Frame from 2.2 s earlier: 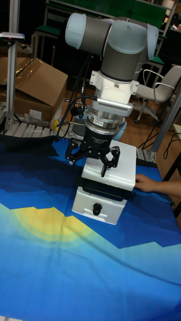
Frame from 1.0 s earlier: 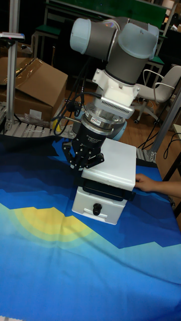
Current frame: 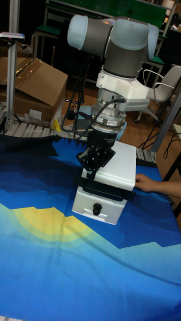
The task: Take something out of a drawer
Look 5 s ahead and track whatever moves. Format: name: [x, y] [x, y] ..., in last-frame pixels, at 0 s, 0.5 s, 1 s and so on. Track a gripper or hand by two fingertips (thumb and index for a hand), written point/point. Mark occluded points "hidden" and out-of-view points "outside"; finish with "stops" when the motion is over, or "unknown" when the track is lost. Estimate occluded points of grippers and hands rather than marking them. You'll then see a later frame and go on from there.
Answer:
black two-finger gripper: [90, 179]/[92, 178] [93, 180]/[94, 179] [91, 182]/[93, 181] [92, 182]/[94, 181] [92, 179]/[93, 177] [91, 174]/[93, 172] [90, 167]/[92, 166] [90, 162]/[91, 160] [91, 162]/[93, 161] [95, 162]/[96, 161] [99, 162]/[100, 161]

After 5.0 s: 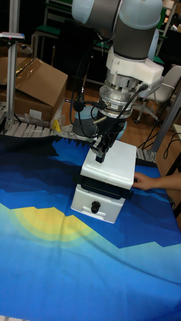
white drawer with black bar handle: [106, 172] [106, 172] [106, 172] [106, 172] [106, 172] [106, 172] [106, 172] [106, 173] [105, 175] [104, 178] [102, 182]
black two-finger gripper: [99, 162]/[100, 161] [93, 161]/[94, 160] [95, 165]/[96, 164] [97, 171]/[98, 170] [98, 179]/[99, 178] [98, 184]/[99, 183] [97, 185]/[98, 184] [96, 188]/[97, 187] [94, 191]/[95, 189] [93, 194]/[93, 192] [90, 197]/[91, 195]
human hand on the left: [131, 184]/[131, 175] [133, 182]/[132, 173] [134, 161]/[126, 154] [134, 147]/[121, 141] [135, 148]/[121, 141] [135, 150]/[122, 142] [135, 151]/[122, 142] stops

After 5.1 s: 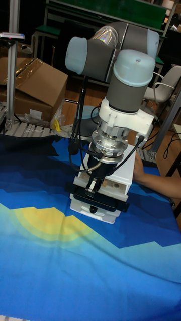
white drawer with black bar handle: [102, 182] [103, 181] [103, 180] [103, 180] [103, 181] [103, 182] [103, 184] [102, 186] [103, 187] [103, 187] [103, 189]
square wooden block: [98, 180] [98, 178] [98, 178] [98, 178] [99, 179] [99, 179] [98, 181] [97, 183] stops
black two-finger gripper: [90, 197]/[91, 196] [90, 196]/[91, 194] [90, 195]/[91, 194] [90, 195]/[90, 194] [91, 197]/[91, 195] [92, 198]/[92, 197] [92, 201]/[92, 200] [90, 205]/[91, 203] [90, 205]/[91, 204] [90, 205]/[91, 204] [89, 208]/[90, 207]

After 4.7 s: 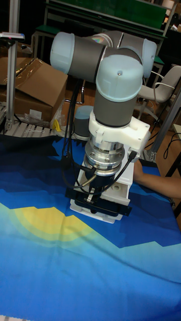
white drawer with black bar handle: [103, 187] [102, 191] [101, 197] stops
square wooden block: [98, 184] hidden hidden hidden hidden [96, 194] [96, 194] [96, 194] stops
black two-finger gripper: [90, 206]/[91, 204] [89, 211]/[90, 210] [88, 218]/[88, 217] [87, 222]/[88, 221] [91, 216]/[92, 215] [96, 209]/[98, 208] [97, 202]/[102, 202] [98, 199]/[104, 200] [103, 200]/[107, 200] [107, 201]/[109, 201] [109, 200]/[111, 200]
human hand on the left: [134, 152]/[122, 143] [134, 152]/[122, 143] [134, 152]/[122, 143] [134, 152]/[122, 143] [134, 153]/[122, 144] [134, 153]/[122, 144] [134, 153]/[122, 144] [134, 154]/[122, 145] [134, 154]/[122, 146] stops
human hand on the right: outside outside outside outside outside outside [100, 181]/[82, 187] [100, 182]/[83, 188] [102, 183]/[85, 190] [103, 184]/[86, 192] [129, 206]/[117, 212]

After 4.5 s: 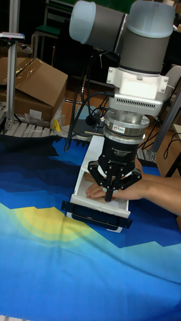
white plastic drawer cabinet: [104, 178] [104, 178] [104, 178] [104, 178] [104, 178] [104, 178] [104, 178] [98, 179] [92, 180] stops
white drawer with black bar handle: [101, 198] [101, 198] [101, 198] [101, 198] [101, 198] [101, 198] [101, 198] [95, 200] [88, 202] stops
square wooden block: [97, 195] [97, 195] [97, 195] [97, 195] [97, 195] [97, 195] [97, 195] [90, 197] [84, 199] stops
black two-finger gripper: [107, 201]/[109, 201] [109, 200]/[111, 200] [110, 198]/[113, 199] [108, 196]/[113, 196] [100, 192]/[111, 193] [92, 188]/[109, 190] [86, 190]/[116, 194] [88, 195]/[117, 197] [90, 198]/[116, 199] [89, 194]/[114, 195] [88, 193]/[113, 195]
human hand on the left: [134, 155]/[122, 147] [134, 155]/[122, 147] [134, 156]/[122, 148] [134, 156]/[122, 148] [134, 156]/[122, 148] [134, 157]/[122, 148] [134, 158]/[122, 149] [128, 159]/[117, 151] [123, 160]/[112, 152] stops
human hand on the right: [103, 184]/[86, 192] [129, 206]/[117, 212] [155, 229]/[149, 233] [171, 243]/[168, 245] stops

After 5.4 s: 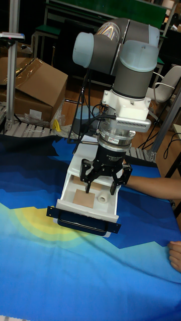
square wooden block: [84, 199] [84, 199] [85, 199] [85, 199] [85, 200] [85, 200] [82, 200] [79, 199] stops
black two-finger gripper: [87, 193]/[112, 195] [83, 192]/[108, 194] [79, 192]/[104, 194] [80, 194]/[105, 195] [79, 198]/[105, 198] [78, 203]/[105, 204] [79, 204]/[98, 206] [81, 204]/[91, 207] [79, 202]/[98, 204] [77, 199]/[104, 201] [73, 201]/[101, 204]

